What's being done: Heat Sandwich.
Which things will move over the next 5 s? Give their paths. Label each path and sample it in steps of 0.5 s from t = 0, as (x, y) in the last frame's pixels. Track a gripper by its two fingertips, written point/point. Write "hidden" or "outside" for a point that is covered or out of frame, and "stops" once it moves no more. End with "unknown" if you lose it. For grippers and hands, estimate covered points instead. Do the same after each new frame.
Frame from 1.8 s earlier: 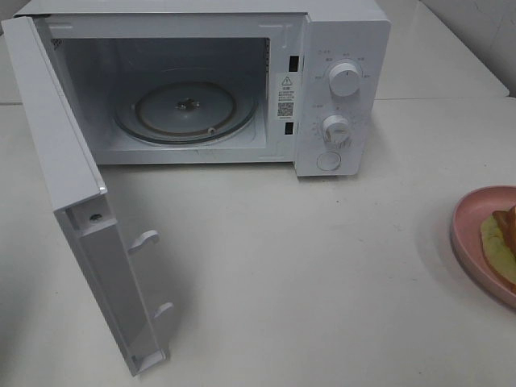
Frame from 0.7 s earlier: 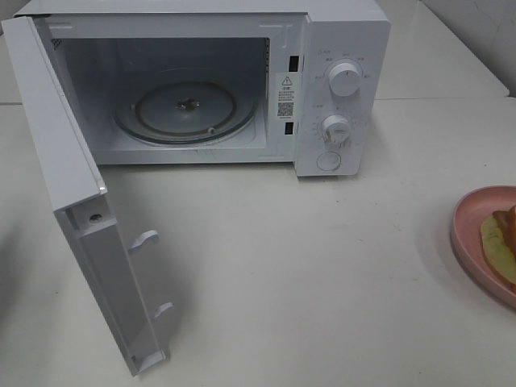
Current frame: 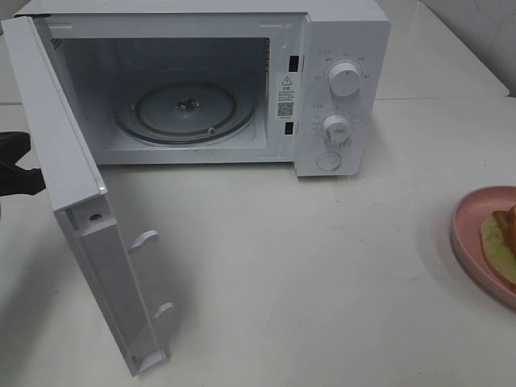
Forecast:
white microwave door: (81, 192) (145, 145) (173, 110) (172, 106) (172, 102) stops
left gripper: (45, 181)/(31, 142) (105, 182)/(95, 139) (148, 168)/(136, 127) (213, 145)/(197, 106) (264, 120)/(245, 85) (298, 115)/(276, 83) (307, 117)/(283, 86) (306, 111)/(280, 86) (296, 115)/(266, 101) (275, 135)/(239, 141) (230, 202)/(166, 176)

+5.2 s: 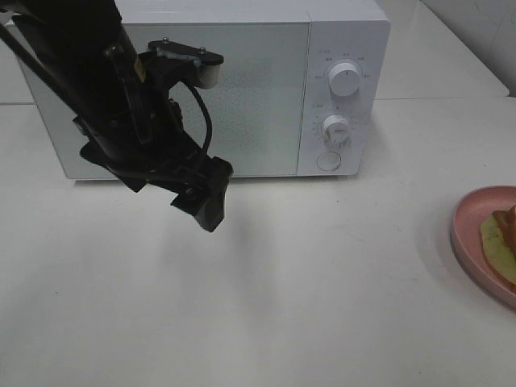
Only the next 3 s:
left gripper: (212, 228)/(137, 189) (126, 231)/(44, 205) (33, 209)/(0, 189) outside outside outside outside

